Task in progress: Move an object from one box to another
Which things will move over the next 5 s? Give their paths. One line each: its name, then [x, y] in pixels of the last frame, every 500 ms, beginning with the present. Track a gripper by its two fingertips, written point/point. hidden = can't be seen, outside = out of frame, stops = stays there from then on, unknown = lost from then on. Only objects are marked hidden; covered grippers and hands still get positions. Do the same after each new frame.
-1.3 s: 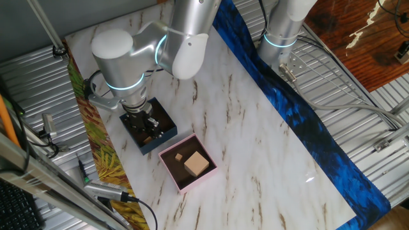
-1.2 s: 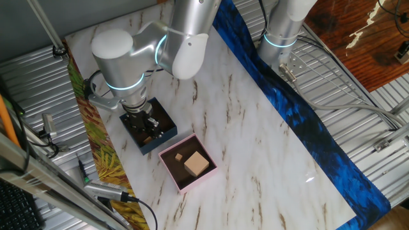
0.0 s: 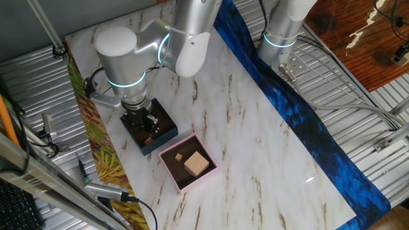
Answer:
gripper: [137, 131]/[154, 135] [141, 134]/[154, 137] [144, 136]/[153, 140] [145, 136]/[153, 139] [143, 134]/[150, 137] [137, 131]/[150, 134] [138, 131]/[154, 135] [144, 135]/[154, 138] [144, 137]/[151, 139] [139, 132]/[148, 135] [134, 129]/[151, 133]

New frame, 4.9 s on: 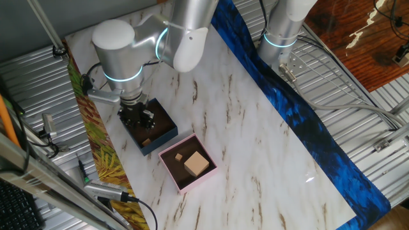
gripper: [132, 128]/[151, 132] [139, 133]/[153, 137] [145, 138]/[154, 141] stops

